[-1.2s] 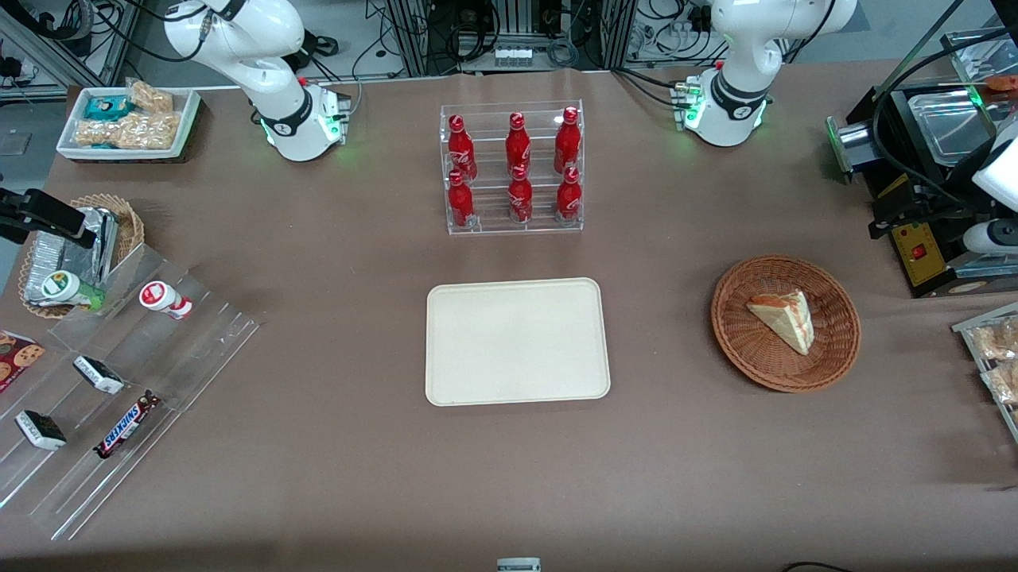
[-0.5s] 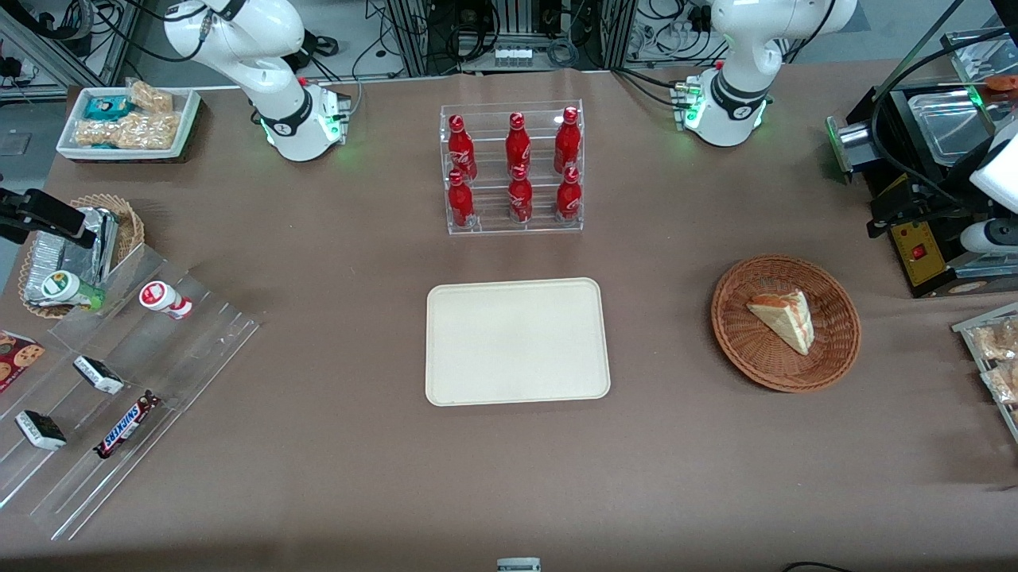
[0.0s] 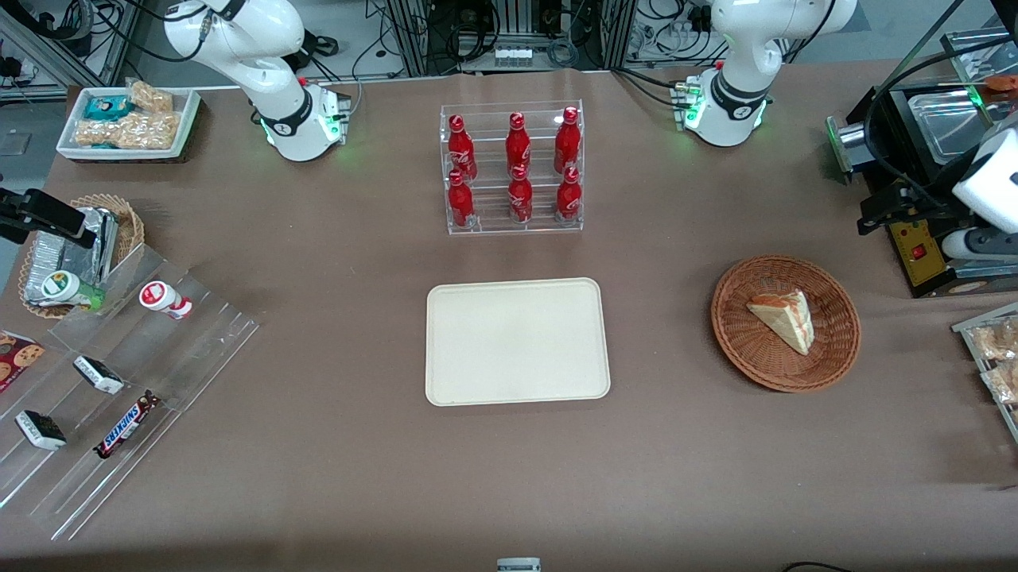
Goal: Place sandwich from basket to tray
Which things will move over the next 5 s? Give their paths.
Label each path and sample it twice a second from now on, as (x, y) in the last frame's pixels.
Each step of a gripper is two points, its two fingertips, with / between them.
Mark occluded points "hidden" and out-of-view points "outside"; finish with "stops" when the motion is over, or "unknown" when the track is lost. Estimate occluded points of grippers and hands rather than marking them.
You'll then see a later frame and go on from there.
triangular sandwich: (784, 318) (784, 318) (784, 318) (783, 318) (782, 319) (780, 320) (718, 324) (602, 337) (531, 347) (515, 347) (514, 346)
gripper: (861, 230)/(926, 231) (826, 257)/(882, 254) (799, 289)/(846, 276) (792, 314)/(823, 284) (786, 323)/(808, 293) (792, 318)/(798, 309) (733, 317)/(740, 311) (596, 324)/(602, 322) (526, 331)/(533, 331) (514, 333)/(521, 332) (500, 326)/(539, 320)

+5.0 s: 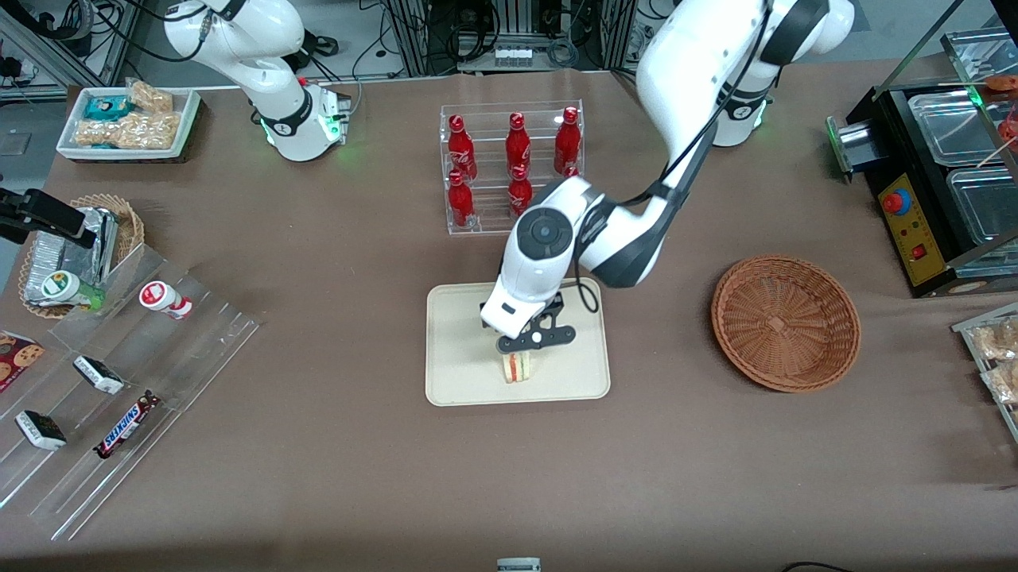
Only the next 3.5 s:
gripper: (500, 328)/(536, 322) (565, 317)/(615, 307) (676, 318)/(727, 311) (783, 292)/(838, 291) (840, 253)/(900, 257) (859, 253)/(925, 260) (848, 251)/(913, 257) (851, 245)/(917, 251)

